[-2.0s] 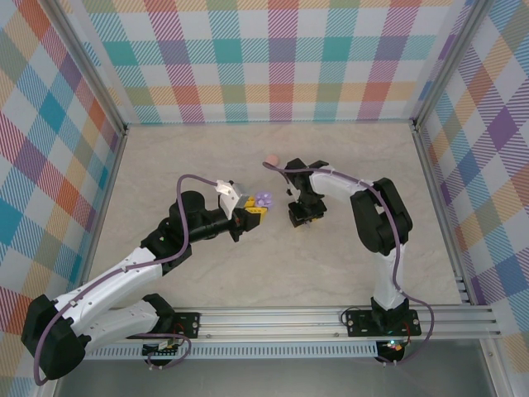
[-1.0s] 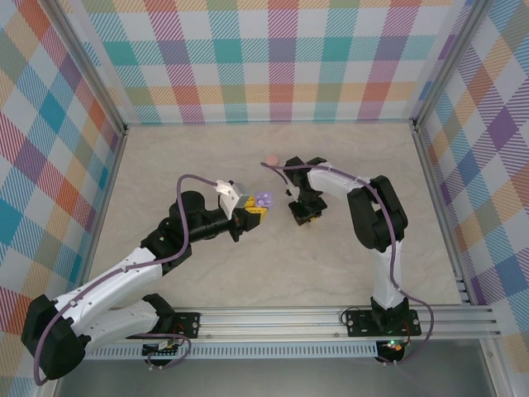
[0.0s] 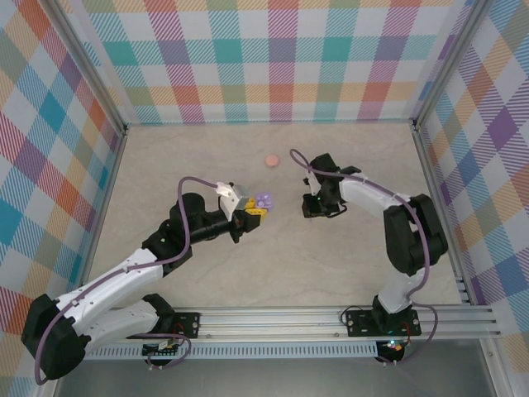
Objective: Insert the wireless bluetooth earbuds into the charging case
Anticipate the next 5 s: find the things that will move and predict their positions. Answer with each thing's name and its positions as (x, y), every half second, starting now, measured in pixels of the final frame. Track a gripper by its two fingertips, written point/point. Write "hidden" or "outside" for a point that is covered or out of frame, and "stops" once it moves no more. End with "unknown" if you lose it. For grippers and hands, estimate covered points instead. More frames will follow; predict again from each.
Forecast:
purple earbud: hidden hidden hidden (290, 198) (285, 197) (278, 198) stops
robot's left gripper: (262, 206)/(265, 211) (264, 209)/(267, 214) (267, 210)/(270, 215) (269, 204)/(272, 209) (270, 204)/(273, 209) stops
robot's right gripper: (306, 215)/(311, 214) (302, 202)/(307, 201) (301, 195)/(306, 194) (292, 197)/(296, 195) (285, 196)/(289, 193) (278, 198)/(282, 195) stops

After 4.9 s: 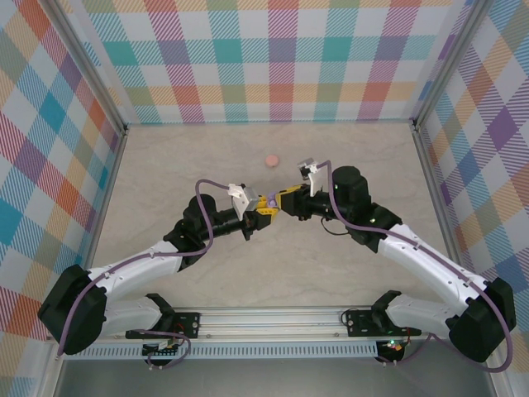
purple charging case: (274, 201) (274, 201) (274, 200) (274, 199) (274, 198) (276, 201) (279, 205) (282, 208) (282, 207) (280, 202) (277, 196)
purple earbud: (274, 198) (274, 198) (274, 197) (275, 196) (275, 195) (277, 197) (281, 201) (284, 204) (285, 205) hidden hidden
robot's left gripper: (274, 205)/(277, 210) (274, 205)/(277, 209) (274, 204)/(277, 209) (274, 203)/(277, 208) (274, 202)/(277, 207) (274, 202)/(276, 207) (277, 209)/(279, 214) (281, 214)/(283, 219) (283, 213)/(284, 219) (284, 213)/(286, 218) (278, 201)/(282, 206)
robot's right gripper: (276, 198)/(280, 195) (274, 200)/(279, 197) (272, 202)/(280, 196) (275, 200)/(285, 194) (278, 199)/(289, 192) (284, 196)/(296, 192) (295, 194)/(302, 193) (290, 199)/(295, 197) (288, 199)/(292, 197) (290, 201)/(294, 199) (300, 199)/(306, 197)

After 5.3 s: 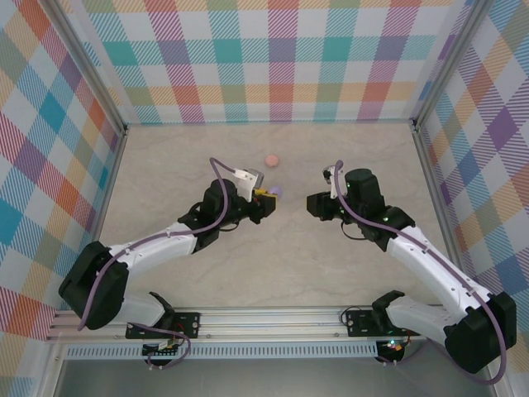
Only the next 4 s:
purple charging case: (275, 193) (281, 200) (286, 208) (287, 209) stops
robot's left gripper: (270, 194)/(276, 197) (258, 187)/(264, 187) (261, 196)/(268, 195) (265, 204)/(274, 204) (277, 208)/(284, 208) (281, 206)/(288, 206) (244, 183)/(261, 183) (181, 196)/(208, 197) (172, 203)/(200, 204)
robot's right gripper: (306, 200)/(312, 199) (306, 201)/(313, 200) (308, 202)/(317, 201) (319, 206)/(332, 205) (326, 206)/(339, 205) (327, 207)/(339, 206) (351, 205)/(368, 207) (359, 201)/(378, 204) (354, 194)/(374, 196)

